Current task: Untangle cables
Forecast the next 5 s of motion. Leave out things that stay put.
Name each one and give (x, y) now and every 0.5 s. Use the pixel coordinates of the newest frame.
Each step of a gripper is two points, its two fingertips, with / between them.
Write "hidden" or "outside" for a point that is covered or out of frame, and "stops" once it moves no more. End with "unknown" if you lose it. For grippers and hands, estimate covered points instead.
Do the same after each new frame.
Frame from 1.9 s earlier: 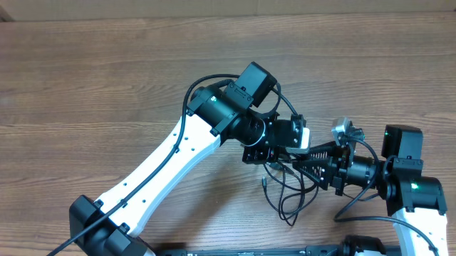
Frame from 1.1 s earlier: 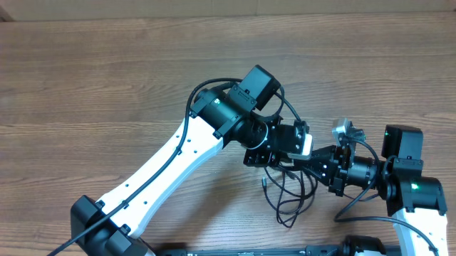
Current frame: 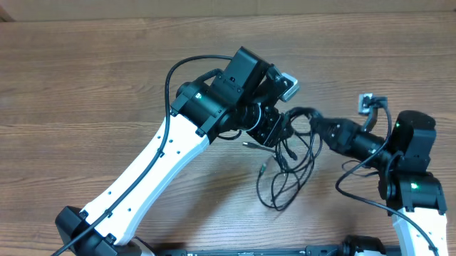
short thin black cable: (292, 149) (289, 141) (290, 134) (291, 134) (291, 134) (290, 131) (272, 145) (271, 149) (274, 146) (278, 139) (274, 144)
black cable with silver plugs: (287, 162) (281, 154) (281, 148) (281, 148) (281, 148) (280, 146) (266, 154) (264, 157) (267, 154) (269, 148) (266, 152)
black cable with black USB plug: (291, 159) (286, 150) (286, 144) (286, 144) (286, 144) (284, 143) (268, 154) (266, 157) (269, 154) (272, 147) (268, 152)
robot's left gripper: (276, 123)/(292, 134) (281, 114)/(306, 116) (282, 119)/(305, 111) (283, 114)/(302, 105) (297, 114)/(310, 105) (299, 105)/(300, 104) (278, 119)/(278, 119) (280, 123)/(280, 123) (290, 119)/(290, 119) (278, 108)/(279, 108) (265, 98)/(265, 98)
robot's right gripper: (313, 122)/(313, 122) (316, 108)/(316, 108) (319, 99)/(319, 99) (316, 100)/(316, 100) (316, 98)/(316, 98) (313, 103)/(313, 105) (300, 133)/(311, 131) (298, 139)/(303, 132) (300, 138)/(300, 138) (300, 137)/(300, 137) (298, 143)/(302, 133)

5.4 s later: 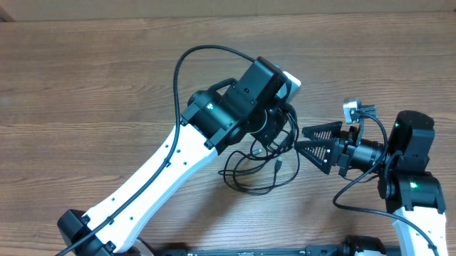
short thin black cable: (271, 147) (276, 143) (279, 134) (281, 125) (268, 127) (264, 132) (264, 138) (264, 141) stops
black cable with silver plugs: (264, 156) (268, 152) (269, 146) (271, 141) (264, 142) (264, 148) (267, 155) (268, 158) stops
black cable with black USB plug: (266, 156) (270, 151) (272, 146) (273, 140) (265, 143) (261, 150) (259, 158) (259, 161) (259, 161) (259, 161) (262, 163)
robot's left gripper: (273, 119)/(273, 119) (285, 118)/(285, 118) (272, 105)/(272, 105) (259, 96)/(259, 96) (241, 104)/(242, 104) (251, 96)/(252, 96) (279, 107)/(279, 108) (261, 98)/(271, 103) (261, 114)/(275, 120) (262, 126)/(274, 133) (268, 129)/(268, 129)
robot's right gripper: (297, 145)/(303, 131) (300, 138)/(301, 136) (300, 137)/(300, 137) (301, 137)/(301, 137) (300, 137)/(301, 136) (296, 143)/(306, 129) (297, 141)/(305, 131) (297, 138)/(311, 129) (306, 128)/(327, 138) (311, 127)/(333, 141) (314, 130)/(330, 139)

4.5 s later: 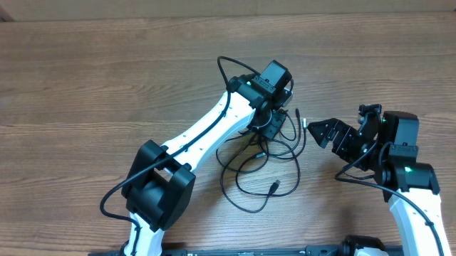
short thin black cable: (264, 141) (266, 142) (271, 144) (271, 142) (258, 128) (256, 118) (242, 94) (224, 92) (204, 105) (184, 118) (179, 121)
black cable with silver plugs: (268, 158) (271, 159) (273, 160) (272, 158) (262, 145) (261, 134) (248, 104) (232, 102) (215, 118) (198, 135) (195, 138)
black cable with black USB plug: (259, 161) (262, 163) (266, 162) (266, 159) (255, 146) (253, 133) (238, 103) (220, 100) (200, 116) (180, 132) (176, 135)
robot's left gripper: (263, 127)/(273, 132) (268, 128)/(268, 128) (284, 126)/(284, 126) (273, 116)/(273, 117) (239, 94)/(239, 94) (269, 101)/(269, 101) (262, 76)/(262, 76) (216, 66)/(217, 67) (196, 84)/(205, 87) (139, 91)/(159, 93) (135, 111)/(149, 114)
robot's right gripper: (311, 127)/(333, 141) (314, 130)/(329, 139) (298, 133)/(307, 131) (300, 134)/(300, 134) (300, 134)/(300, 134) (294, 138)/(306, 131) (294, 138)/(306, 131) (294, 137)/(306, 130) (294, 135)/(307, 130) (295, 135)/(308, 129) (296, 134)/(312, 132)

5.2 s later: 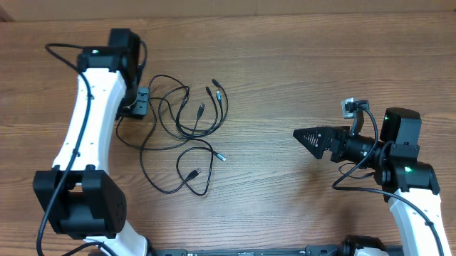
short thin black cable: (178, 121) (178, 121) (178, 121) (178, 121) (178, 121) (178, 120) (182, 128) (196, 153) (215, 159) (262, 163) (293, 169)
black cable with silver plugs: (195, 138) (195, 138) (195, 138) (195, 138) (195, 138) (195, 138) (194, 140) (200, 148) stops
robot's left gripper: (119, 115)/(136, 117) (142, 136)/(142, 136) (143, 93)/(144, 94) (121, 101)/(152, 115) (120, 95)/(140, 118) (134, 108)/(134, 108) (157, 79)/(157, 79) (193, 104)/(193, 104) (214, 120)/(214, 120) (272, 122)/(272, 122) (320, 138)/(320, 138)
robot's right gripper: (296, 133)/(313, 131) (297, 133)/(314, 131) (297, 133)/(314, 131) (298, 133)/(318, 133) (301, 133)/(323, 133) (303, 132)/(326, 133) (298, 134)/(318, 132) (296, 146)/(298, 130) (302, 171)/(299, 138) stops

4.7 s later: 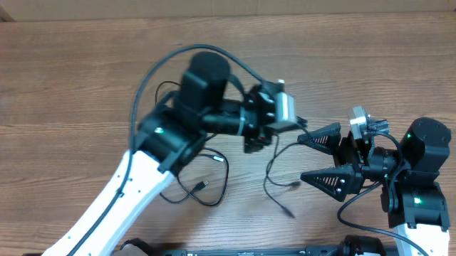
short thin black cable: (285, 165) (298, 172) (308, 172) (318, 160) (323, 148) (347, 157) (384, 166) (411, 177) (424, 186) stops
robot's left gripper: (304, 125)/(304, 125) (325, 140)/(325, 141) (339, 146)/(339, 146) (344, 133)/(339, 155) (329, 99)/(323, 156) (258, 83)/(286, 115) (236, 87)/(269, 114) stops
robot's right gripper: (303, 174)/(299, 139) (302, 172)/(299, 139) (301, 166)/(300, 148) (300, 156)/(300, 156) (308, 135)/(308, 135) (344, 129)/(344, 129) (431, 139)/(431, 139) outside outside outside outside

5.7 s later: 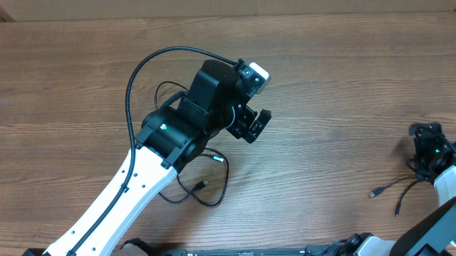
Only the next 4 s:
robot's left gripper: (236, 87)/(268, 114) (236, 87)/(268, 114) (179, 87)/(218, 100) (163, 104)/(198, 107) (174, 121)/(201, 121) (177, 117)/(196, 116) (176, 116)/(196, 116) (186, 126)/(188, 126) (182, 103)/(182, 103)
robot's right gripper: (415, 128)/(420, 160) (336, 117)/(352, 139) (287, 126)/(308, 140) (285, 128)/(307, 141) (285, 128)/(307, 141) (285, 128)/(307, 141) (285, 132)/(307, 146) stops

